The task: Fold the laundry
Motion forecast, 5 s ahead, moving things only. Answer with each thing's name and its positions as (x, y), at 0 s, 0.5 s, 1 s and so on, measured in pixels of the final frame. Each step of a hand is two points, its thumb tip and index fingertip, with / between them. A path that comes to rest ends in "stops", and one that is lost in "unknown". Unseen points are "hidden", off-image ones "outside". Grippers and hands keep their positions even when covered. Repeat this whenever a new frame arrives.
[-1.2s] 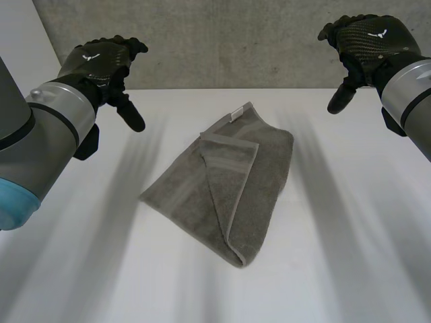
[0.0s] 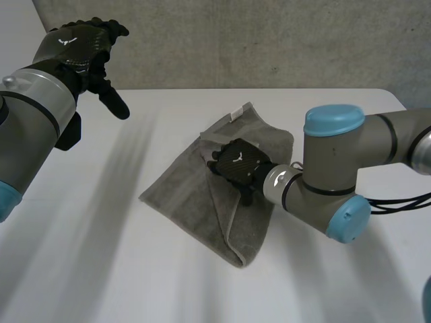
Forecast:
gray towel: (228, 181) (228, 181) (228, 181) (237, 168) (248, 151) (249, 149) (244, 129) (220, 101) (226, 185) (219, 24) (221, 145)
left robot hand: (125, 115)/(127, 32) (126, 121)/(128, 41) (127, 126)/(130, 49) (152, 159)/(164, 89) (184, 198)/(205, 138) (199, 206)/(212, 152) (171, 156)/(177, 141) outside (142, 103)/(149, 88) (108, 18)/(110, 4) (139, 173)/(150, 151)
right robot hand: (246, 203)/(209, 166) (243, 200)/(211, 170) (239, 198)/(213, 175) (259, 144)/(238, 123) (286, 78)/(269, 57) (292, 78)/(276, 59) (306, 75)/(293, 57) outside (325, 103)/(312, 87) (341, 19)/(332, 5) (308, 188)/(292, 168)

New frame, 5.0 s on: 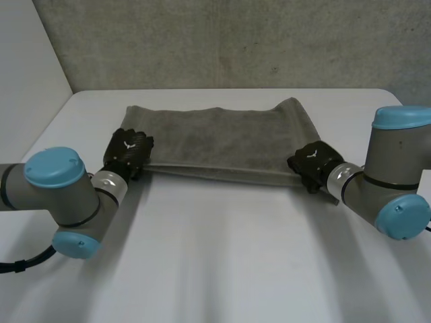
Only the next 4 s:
gray towel: (221, 145) (227, 149) (227, 153) (227, 152) (227, 151) (231, 150) (234, 147) (237, 144) (236, 173)
left robot hand: (139, 173)/(150, 151) (137, 166)/(146, 144) (135, 164)/(143, 144) (132, 160)/(138, 143) (133, 163)/(140, 144) (135, 176)/(144, 144) (127, 175)/(135, 145) (111, 165)/(116, 147) (82, 186)/(92, 171)
right robot hand: (308, 188)/(292, 168) (336, 196)/(322, 166) (334, 201)/(319, 178) (327, 210)/(314, 184) (332, 198)/(323, 185) (355, 183)/(348, 169) (368, 174)/(363, 160) (375, 169)/(372, 157) (406, 190)/(396, 176)

